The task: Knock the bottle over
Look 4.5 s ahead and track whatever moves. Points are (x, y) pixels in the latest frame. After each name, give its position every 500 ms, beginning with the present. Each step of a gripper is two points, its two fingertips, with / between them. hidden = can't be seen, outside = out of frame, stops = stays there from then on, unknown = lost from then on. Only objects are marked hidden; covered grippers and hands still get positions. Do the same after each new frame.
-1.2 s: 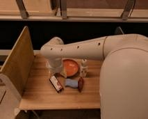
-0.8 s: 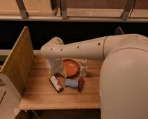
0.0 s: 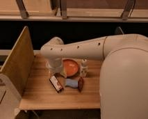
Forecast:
robot's right gripper: (52, 78)/(66, 77) (52, 78)/(65, 77) (58, 78)/(60, 77) (69, 77)/(70, 77) (73, 77)/(74, 77) (79, 82)/(80, 82) (80, 80)/(81, 80) (79, 74)/(79, 74) (83, 71)/(84, 71) (87, 64)/(88, 63)

